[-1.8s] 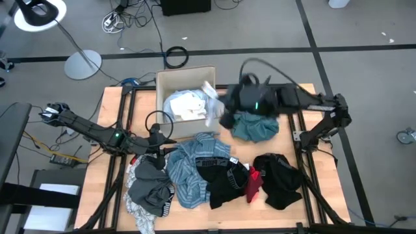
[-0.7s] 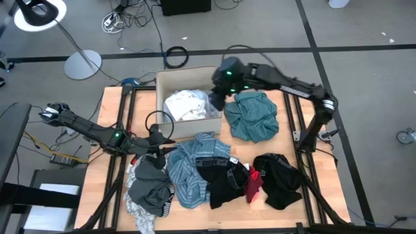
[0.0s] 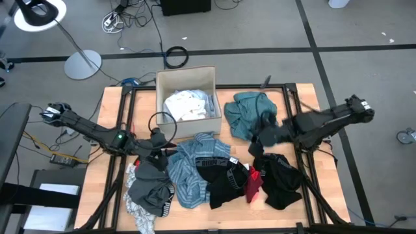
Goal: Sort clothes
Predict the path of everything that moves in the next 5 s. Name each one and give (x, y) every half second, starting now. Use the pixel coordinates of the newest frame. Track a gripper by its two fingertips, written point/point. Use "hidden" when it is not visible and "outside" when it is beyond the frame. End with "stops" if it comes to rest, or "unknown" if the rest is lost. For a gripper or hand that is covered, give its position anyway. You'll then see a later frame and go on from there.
grey boxer briefs: (151, 187) (151, 187) (151, 187) (151, 187) (151, 187) (169, 158) (184, 108) (182, 98) (177, 99) (180, 103) (183, 106)
robot's left gripper: (177, 146)/(178, 151) (181, 155)/(182, 160) (163, 155)/(164, 160) (153, 156)/(155, 161) (162, 159)/(162, 160) (179, 127)/(179, 127) (173, 61)/(173, 61) (162, 36)/(162, 36) (190, 84)/(190, 84) (192, 105)/(194, 106) (194, 99)/(197, 102)
robot's right gripper: (245, 137)/(248, 131) (248, 152)/(251, 147) stops

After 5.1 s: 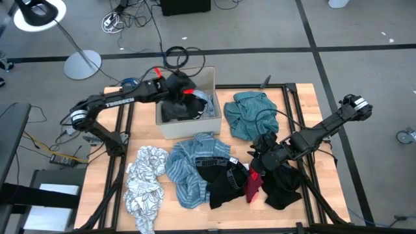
black briefs with lettered waistband: (222, 181) (222, 181) (222, 181) (222, 181) (223, 181) (220, 164) (202, 120) (188, 96) (190, 99) (194, 104) (194, 104)
robot's left gripper: (195, 96)/(198, 100) (203, 120)/(204, 126) (207, 141)/(208, 147) (212, 158)/(212, 163) (218, 163)/(218, 165) (218, 146)/(218, 146) (194, 90)/(194, 90) (178, 58)/(178, 58) (190, 89)/(190, 89) (187, 103)/(190, 106) (192, 100)/(194, 104)

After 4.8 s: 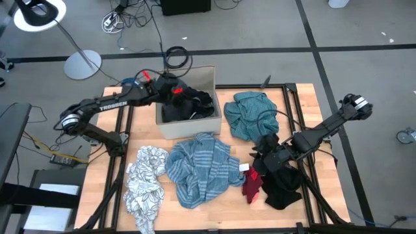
black underwear: (279, 180) (279, 180) (279, 180) (278, 180) (270, 171) (253, 148) (219, 115) (193, 96) (188, 103) stops
robot's left gripper: (192, 99)/(195, 103) (192, 102)/(194, 108) (182, 122)/(183, 128) (182, 143)/(183, 150) (181, 154)/(181, 160) stops
robot's right gripper: (250, 155)/(252, 150) (263, 157)/(266, 153) (270, 163)/(273, 159) (271, 167)/(274, 164) (277, 156)/(278, 155) (258, 129)/(259, 129) (218, 80)/(218, 80) (190, 57)/(190, 57) (182, 90)/(183, 89) (183, 104)/(186, 100) (185, 95)/(189, 89)

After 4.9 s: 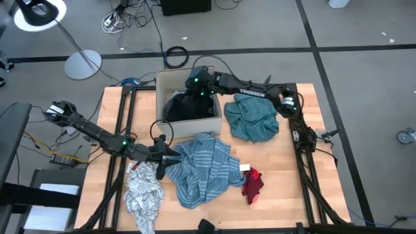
red sock: (252, 187) (252, 187) (252, 187) (252, 187) (252, 187) (252, 187) (248, 189) (242, 169) (229, 145) (202, 120) (179, 100)
robot's right gripper: (184, 99)/(189, 93) (191, 85)/(195, 78) (210, 104)/(212, 97) (238, 143)/(241, 137) (255, 172)/(258, 166) (256, 180)/(259, 174) (256, 181)/(256, 181) (255, 167)/(255, 167) (239, 132)/(239, 132) (211, 90)/(211, 90) (184, 91)/(184, 91)

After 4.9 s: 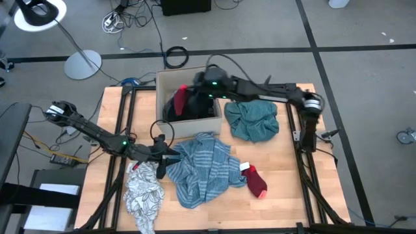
red sock with white tag: (255, 181) (255, 181) (255, 181) (255, 181) (255, 181) (255, 181) (255, 181) (255, 178) (254, 158) (232, 129) (201, 100)
robot's right gripper: (186, 89)/(186, 89) (182, 103)/(182, 102) (187, 100)/(187, 100) (200, 95)/(203, 90) (238, 125)/(241, 119) (253, 160)/(258, 155) (254, 173)/(258, 168) (253, 175)/(254, 174) (261, 162)/(262, 161) (235, 128)/(235, 128) (196, 89)/(196, 89)

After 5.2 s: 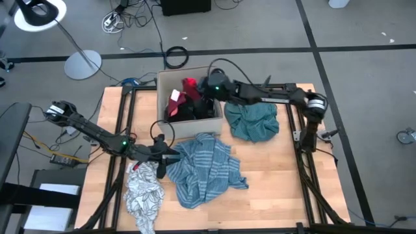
red sock with white tag: (188, 89) (188, 95) (205, 90) (205, 90) (205, 90) (205, 90) (205, 90) (205, 90) hidden hidden hidden
teal shirt: (252, 117) (252, 117) (252, 117) (252, 117) (251, 117) (246, 110) (239, 98) (232, 86) (221, 87) (209, 92) (197, 97)
robot's right gripper: (195, 88)/(195, 88) (196, 88)/(200, 83) (219, 88)/(223, 81) (248, 112)/(253, 107) (252, 118)/(260, 114) (250, 124)/(251, 123) (246, 102)/(247, 101) (238, 65)/(239, 64) (198, 33)/(199, 31) (180, 25)/(181, 24) (188, 72)/(189, 71)

